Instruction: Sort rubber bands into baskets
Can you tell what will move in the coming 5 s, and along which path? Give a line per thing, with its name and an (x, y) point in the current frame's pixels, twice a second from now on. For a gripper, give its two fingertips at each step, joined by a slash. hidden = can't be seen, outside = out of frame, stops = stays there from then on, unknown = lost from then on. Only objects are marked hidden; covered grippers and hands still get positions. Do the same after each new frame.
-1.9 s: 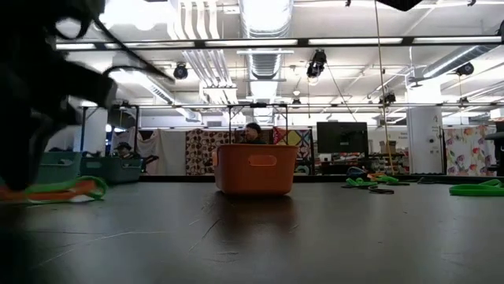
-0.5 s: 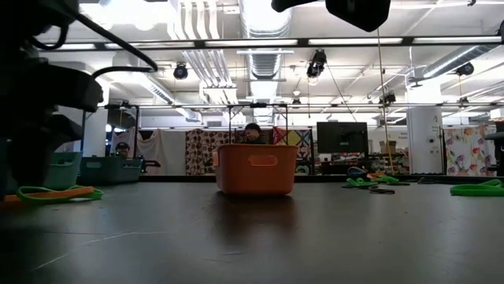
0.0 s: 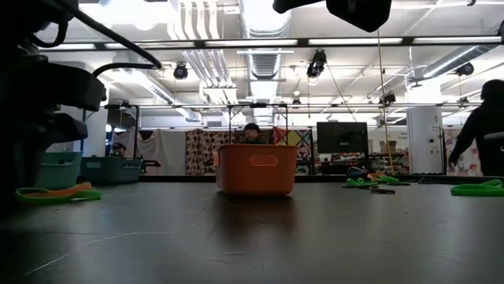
orange rubber band: (49, 192) (63, 122) (66, 106) hidden hidden (197, 54) (250, 139) hidden hidden hidden hidden
green rubber band: (58, 196) (33, 154) (63, 121) hidden hidden hidden hidden hidden hidden hidden hidden
left gripper: (6, 207)/(16, 203) (36, 123)/(43, 121) (30, 107)/(33, 105) (0, 99)/(0, 97) (37, 73)/(38, 71) (198, 55)/(205, 53) (247, 144)/(255, 141) (196, 138)/(213, 135) (100, 65)/(106, 60) outside outside
right gripper: (280, 13)/(276, 5) outside outside outside outside (318, 7)/(313, 1) (312, 29)/(305, 5) (307, 25)/(300, 2) outside (306, 12)/(301, 0) (309, 7)/(303, 0)

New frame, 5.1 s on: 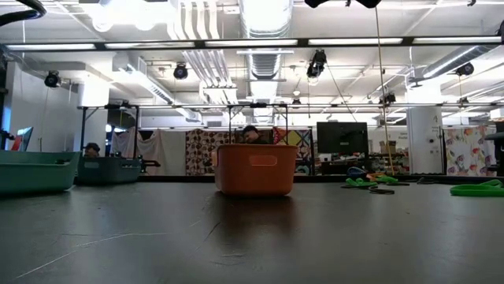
green rubber band: hidden (33, 100) (33, 125) (33, 152) hidden hidden hidden hidden hidden hidden hidden
left gripper: outside (45, 105)/(50, 103) (48, 126)/(54, 124) (51, 158)/(60, 157) (49, 162)/(63, 166) (48, 150)/(66, 161) outside outside outside outside (39, 143)/(40, 141)

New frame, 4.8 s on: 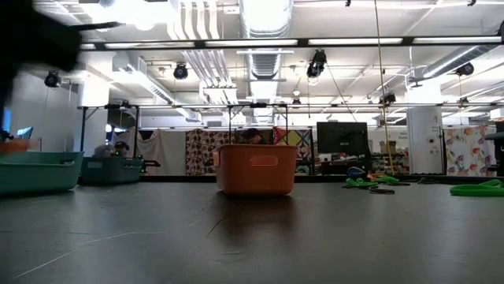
orange rubber band: (11, 147) hidden hidden hidden hidden hidden hidden (257, 144) (245, 112) (238, 140) hidden
left gripper: (0, 140)/(0, 139) (99, 146)/(101, 145) (197, 153)/(202, 150) (257, 160)/(264, 158) (257, 171)/(267, 169) (257, 182)/(271, 180) (263, 186)/(271, 185) (265, 153)/(270, 151) (249, 111)/(254, 109) (241, 141)/(248, 139) (245, 138)/(260, 131)
right gripper: outside outside outside (340, 54)/(335, 34) (337, 61)/(330, 43) (334, 68)/(325, 52) (332, 70)/(323, 55) (329, 68)/(318, 53) (327, 61)/(319, 41) (338, 62)/(329, 43) (358, 110)/(343, 104)

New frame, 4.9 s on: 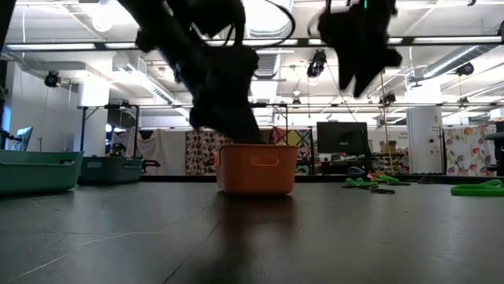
knotted green rubber band: (361, 183) (361, 183) (361, 183) hidden hidden (210, 182) (211, 182) hidden hidden (205, 183) (116, 147)
left gripper: (249, 151)/(265, 147) (229, 85)/(242, 69) (189, 72)/(198, 52) (168, 83)/(174, 65) (162, 103)/(171, 89) (159, 125)/(170, 114) (177, 144)/(190, 133) (193, 161)/(204, 152) (204, 177)/(212, 172) (204, 187)/(209, 185) (113, 146)/(118, 145)
right gripper: (356, 98)/(342, 90) (368, 161)/(350, 160) (364, 184)/(357, 184) (302, 160)/(297, 159) (257, 163)/(252, 162) (219, 176)/(215, 174) (240, 155)/(233, 152) (274, 125)/(266, 120) (307, 95)/(298, 87) (325, 77)/(317, 68) (326, 80)/(319, 72)

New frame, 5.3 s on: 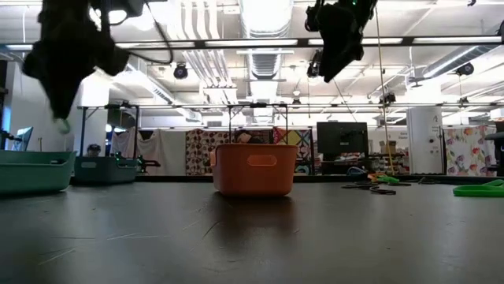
knotted green rubber band: (62, 125) (48, 143) (35, 158) hidden hidden hidden hidden hidden hidden hidden hidden
green rubber band: (478, 190) (478, 190) (478, 190) (478, 190) (479, 190) (479, 190) (450, 179) (377, 152) (328, 134) hidden hidden
left gripper: (59, 121)/(64, 121) (46, 147)/(53, 147) (32, 166)/(48, 168) (100, 112)/(119, 110) (129, 84)/(144, 68) (143, 64)/(156, 34) (150, 49)/(161, 11) (148, 41)/(157, 5) (143, 45)/(152, 13) (147, 79)/(159, 54) (176, 121)/(190, 105)
right gripper: (327, 82)/(320, 75) (358, 105)/(350, 99) (386, 123)/(379, 116) (430, 109)/(426, 105) (457, 136)/(452, 134) (477, 174)/(472, 172) (457, 184)/(451, 183) (375, 153)/(369, 152) (296, 146)/(291, 144) (249, 161)/(244, 158) (258, 129)/(251, 121)

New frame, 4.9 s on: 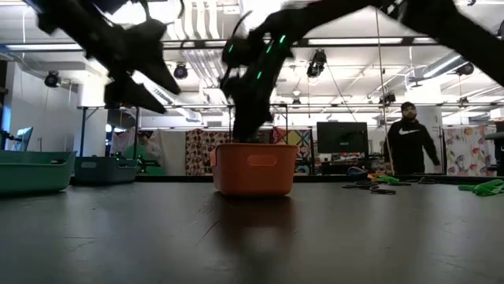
green rubber band: hidden hidden hidden hidden hidden (170, 121) (22, 116) (35, 151) hidden hidden hidden
left gripper: (165, 112)/(179, 93) (209, 148)/(220, 138) (223, 177)/(236, 170) (229, 183)/(237, 179) (216, 160)/(221, 158) (169, 122)/(174, 120) (28, 118)/(33, 116) (38, 153)/(44, 153) (42, 129)/(53, 132) (46, 106)/(61, 112) (55, 81)/(73, 86)
right gripper: (242, 146)/(235, 140) (303, 82)/(297, 67) (335, 88)/(330, 73) (339, 90)/(334, 75) (337, 80)/(331, 65) (335, 72)/(329, 57) (337, 71)/(331, 49) (389, 96)/(383, 71) (428, 123)/(414, 103) (466, 150)/(444, 136) (498, 175)/(472, 166)

